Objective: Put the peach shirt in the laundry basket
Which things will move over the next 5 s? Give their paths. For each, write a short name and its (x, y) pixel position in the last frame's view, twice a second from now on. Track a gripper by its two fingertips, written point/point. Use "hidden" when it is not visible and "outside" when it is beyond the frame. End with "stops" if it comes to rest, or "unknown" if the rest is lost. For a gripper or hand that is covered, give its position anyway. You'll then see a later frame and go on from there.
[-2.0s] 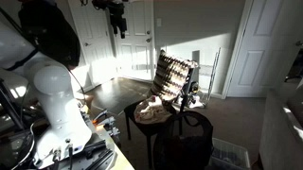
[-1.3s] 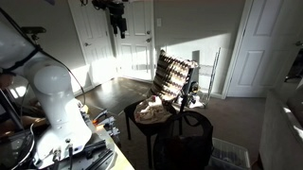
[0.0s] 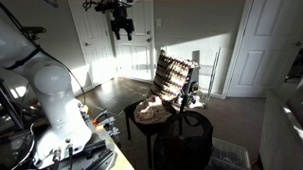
gripper: (130, 40)/(120, 40) (134, 39)/(122, 41) (136, 49)/(122, 50) (135, 49)/(121, 50) (136, 47)/(123, 48) (145, 40)/(134, 42) (153, 48)/(143, 48) (153, 55)/(144, 54) (153, 54)/(144, 53) (153, 59)/(145, 58) (154, 73)/(146, 71)

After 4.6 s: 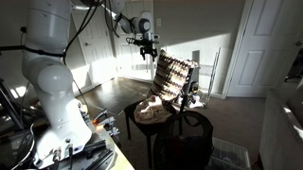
gripper: (154, 61)/(145, 60) (154, 75)/(146, 74) (159, 87)/(150, 85) (159, 90)/(151, 88) (157, 92)/(149, 90) (154, 103)/(146, 99) (158, 104)/(150, 101) (158, 104)/(153, 103) (156, 102)/(155, 102) (154, 97)/(153, 97) (152, 92)/(152, 91)

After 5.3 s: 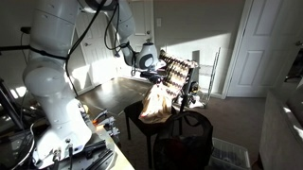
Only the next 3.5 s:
peach shirt: (156, 105) (163, 102) (169, 99) (175, 96) (177, 110) (179, 128) (180, 143) (180, 143)
gripper: (157, 87)/(157, 87) (164, 82)/(163, 82) (171, 83)/(170, 83) (179, 77)/(178, 77) (184, 81)/(183, 80) (183, 86)/(182, 85) (179, 86)/(175, 84) (172, 83)/(166, 80)

